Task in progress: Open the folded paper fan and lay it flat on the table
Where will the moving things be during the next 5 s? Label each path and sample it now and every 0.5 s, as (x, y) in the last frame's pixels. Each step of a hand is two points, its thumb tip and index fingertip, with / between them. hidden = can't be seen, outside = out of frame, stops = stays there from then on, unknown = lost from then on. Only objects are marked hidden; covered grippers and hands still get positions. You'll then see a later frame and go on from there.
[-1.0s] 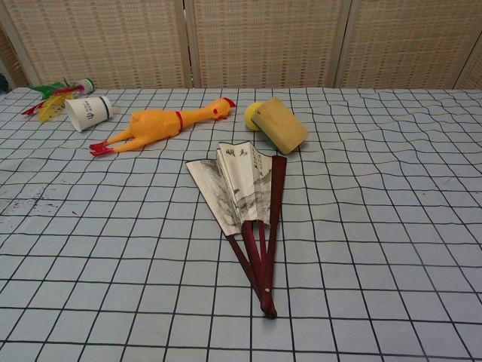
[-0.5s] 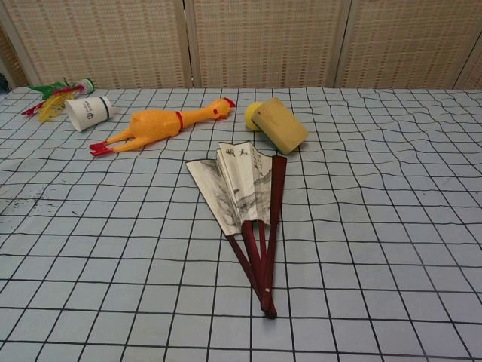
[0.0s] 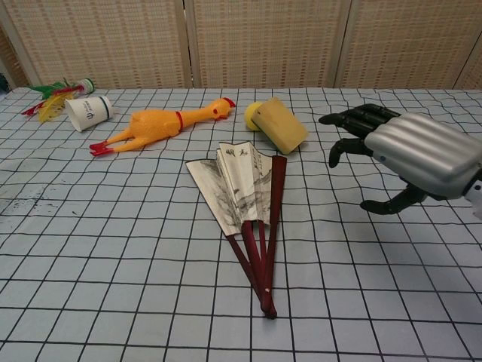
folding paper fan: (245, 207) (245, 207) (240, 206) (217, 190) (155, 140) (100, 107) (81, 84) (83, 77) (97, 63) (110, 58) (143, 61)
left robot hand: outside outside outside outside (15, 169)/(32, 156) (52, 167)/(54, 157) (78, 165)/(75, 156) (78, 146)/(63, 133) (68, 139)/(53, 123) (34, 116)/(18, 97) (8, 113)/(12, 99)
right robot hand: (361, 205)/(332, 166) (299, 213)/(274, 185) (274, 207)/(260, 195) (250, 173)/(241, 168) (194, 114)/(190, 103) (148, 73)/(147, 61) (123, 42)/(124, 29) (128, 33)/(126, 18) (147, 21)/(146, 6) (178, 12)/(177, 1) (231, 24)/(226, 9)

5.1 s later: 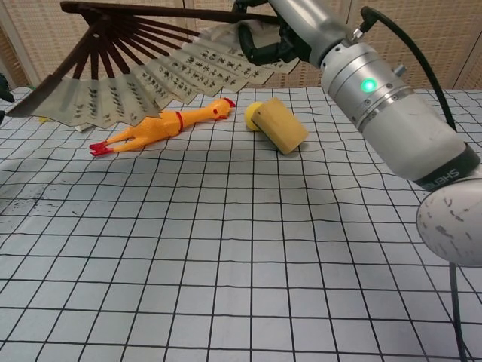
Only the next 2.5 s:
folding paper fan: (151, 63) (192, 97) (205, 118) (278, 161) (321, 193) (324, 211)
left robot hand: (4, 113)/(13, 100) outside (13, 129)/(24, 102) (0, 136)/(12, 109) (0, 142)/(8, 116) outside
right robot hand: (242, 27)/(237, 11) (269, 32)/(263, 16) (274, 30)/(264, 22) (374, 97)/(357, 91) (438, 189)/(410, 114) (478, 214)/(435, 134)

